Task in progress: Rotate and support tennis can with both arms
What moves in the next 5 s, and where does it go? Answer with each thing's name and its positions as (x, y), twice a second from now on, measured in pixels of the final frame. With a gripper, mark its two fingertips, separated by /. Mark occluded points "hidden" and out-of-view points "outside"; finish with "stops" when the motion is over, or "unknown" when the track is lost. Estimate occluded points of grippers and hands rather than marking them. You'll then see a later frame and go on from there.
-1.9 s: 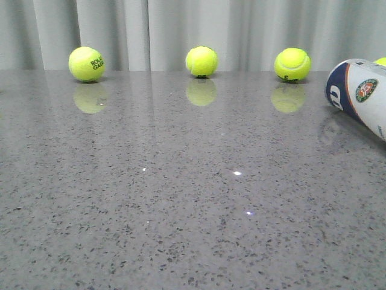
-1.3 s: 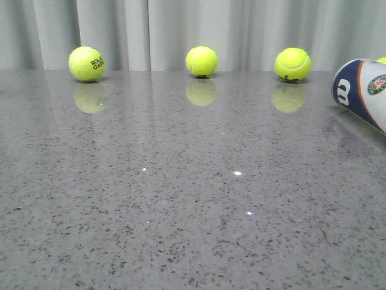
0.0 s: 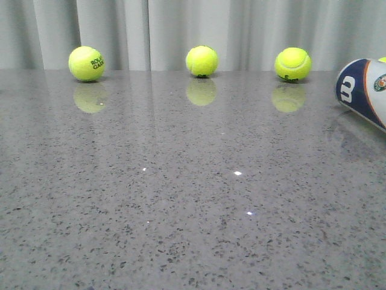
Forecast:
white and blue tennis can: (380, 97) (369, 76) (358, 54) (283, 46) (242, 91) (238, 99) stops
robot's right gripper: outside (378, 88)/outside (365, 62)/outside (268, 41)/(273, 33) (228, 93)/(232, 79) (226, 88)/(230, 72) (242, 20)/(243, 15) outside outside outside outside

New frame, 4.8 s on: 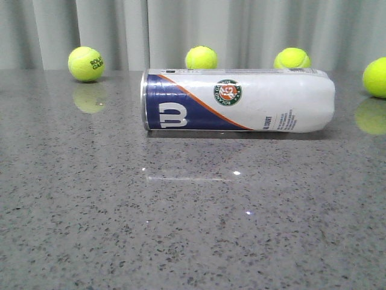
white and blue tennis can: (237, 100) (237, 100) (237, 99) (237, 99) (237, 100) (244, 95) (256, 88) (231, 27) (168, 0) (126, 10) (149, 36)
robot's left gripper: outside outside outside outside (87, 65)/(117, 33) (163, 84)/(185, 56) (183, 62)/(187, 56) outside outside outside outside

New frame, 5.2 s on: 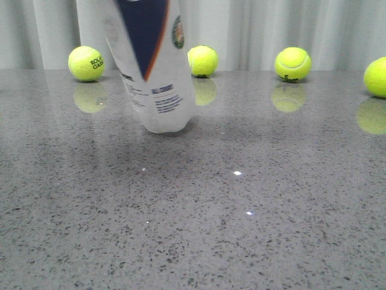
white and blue tennis can: (147, 39) (133, 42) (132, 44) stops

